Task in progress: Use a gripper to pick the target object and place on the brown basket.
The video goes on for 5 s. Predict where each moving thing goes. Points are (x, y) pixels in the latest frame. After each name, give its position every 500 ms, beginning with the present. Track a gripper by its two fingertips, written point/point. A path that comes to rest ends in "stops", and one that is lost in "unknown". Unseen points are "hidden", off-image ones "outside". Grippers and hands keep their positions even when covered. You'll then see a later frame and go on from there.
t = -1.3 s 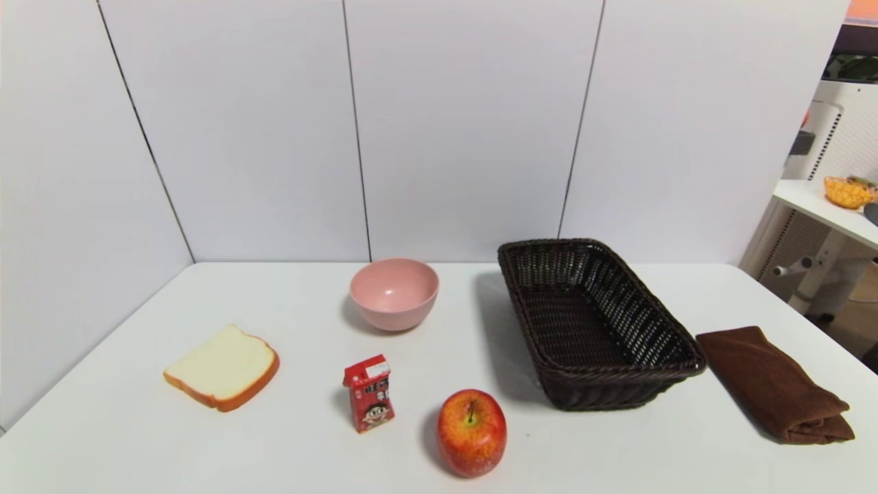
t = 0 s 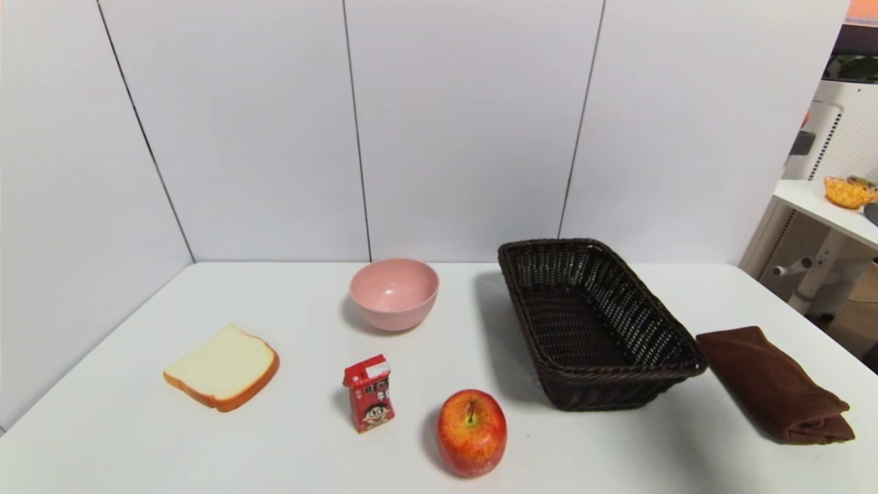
brown cloth: (775, 386) (775, 386) (775, 386) (776, 387) (777, 387) (777, 386) (778, 382) (782, 356) (787, 331) (744, 286) (668, 259)
robot's right gripper: outside (781, 265)/(864, 272) (739, 333)/(811, 336) (731, 350)/(801, 354) (736, 346)/(806, 350) (739, 360)/(808, 363) (738, 374)/(805, 376) (752, 380)/(789, 381) (771, 360)/(785, 360) (717, 247)/(730, 245) (633, 237)/(644, 235)

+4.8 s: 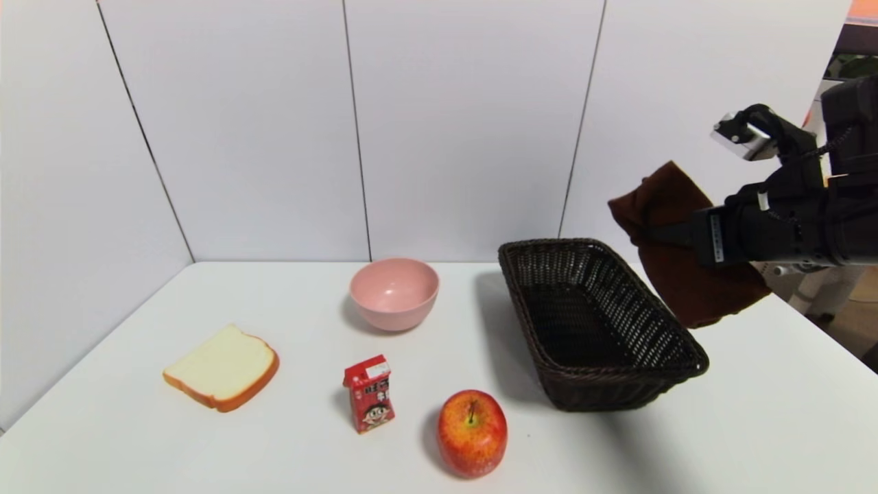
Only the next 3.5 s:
brown cloth: (686, 246) (640, 279) (594, 312) (579, 324) stops
robot's right gripper: (659, 231)/(671, 228) (605, 256)/(615, 253) (580, 275)/(606, 267) (582, 263)/(624, 252) (679, 213)/(741, 202) (828, 376)/outside outside outside

